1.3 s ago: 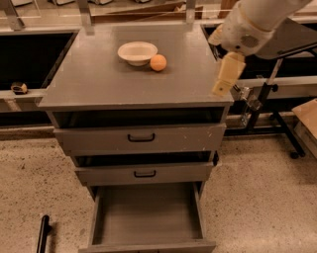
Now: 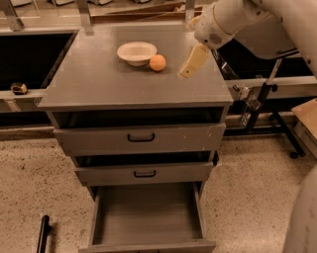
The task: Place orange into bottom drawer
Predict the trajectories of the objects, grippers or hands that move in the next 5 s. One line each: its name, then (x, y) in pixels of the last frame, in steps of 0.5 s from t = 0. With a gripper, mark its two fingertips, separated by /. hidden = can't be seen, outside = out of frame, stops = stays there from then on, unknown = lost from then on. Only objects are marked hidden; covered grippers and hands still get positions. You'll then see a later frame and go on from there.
orange: (158, 63) (158, 63) (158, 63) (158, 63) (157, 63) (155, 62) (151, 55) (144, 53) (138, 51) (133, 57) (128, 79)
robot gripper: (181, 77)/(188, 27) (166, 76)/(176, 34) (152, 75)/(164, 42) (142, 74)/(156, 49) (145, 70)/(153, 55) (146, 65)/(150, 56) (141, 59)/(148, 47) (136, 58)/(141, 45) (130, 56)/(135, 43) (125, 63)/(128, 49) (120, 86)/(122, 71)

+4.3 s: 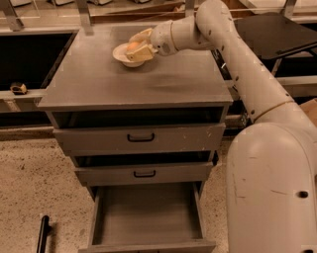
orange: (134, 50) (129, 72) (125, 94) (121, 108) (119, 109) (119, 110) (119, 111) (113, 123) (107, 135) (106, 145) (107, 157)
robot gripper: (126, 55)/(130, 42) (121, 79)/(124, 64) (117, 102)/(118, 86) (113, 118)/(113, 101) (112, 118)/(112, 101) (111, 118)/(111, 102) (111, 120)/(110, 103) (105, 134)/(103, 114) (100, 148)/(96, 126) (99, 158)/(94, 136) (100, 169)/(97, 149)

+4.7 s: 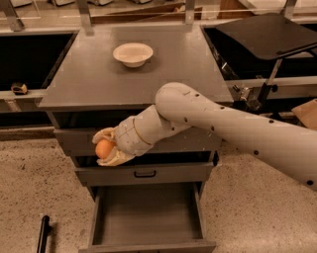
orange: (105, 149) (108, 162) (110, 175) (118, 179) (125, 183) (132, 186) (134, 187) (135, 190) (140, 196) (144, 203) (147, 211)
robot gripper: (99, 162)/(94, 140) (100, 173)/(98, 153) (102, 185)/(103, 166) (109, 188)/(111, 170) (117, 191)/(118, 173) (124, 193)/(127, 176) (126, 194)/(129, 178) (128, 197)/(130, 181) (133, 203)/(135, 189) (138, 209)/(140, 196) (141, 216)/(142, 205)

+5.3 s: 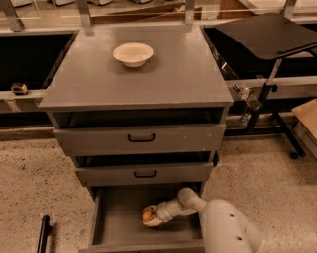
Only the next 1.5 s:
orange: (148, 216) (149, 218) (149, 221) (150, 222)
robot gripper: (143, 222)/(143, 211) (144, 225)/(144, 212) (145, 229)/(144, 215) (146, 232)/(144, 216)

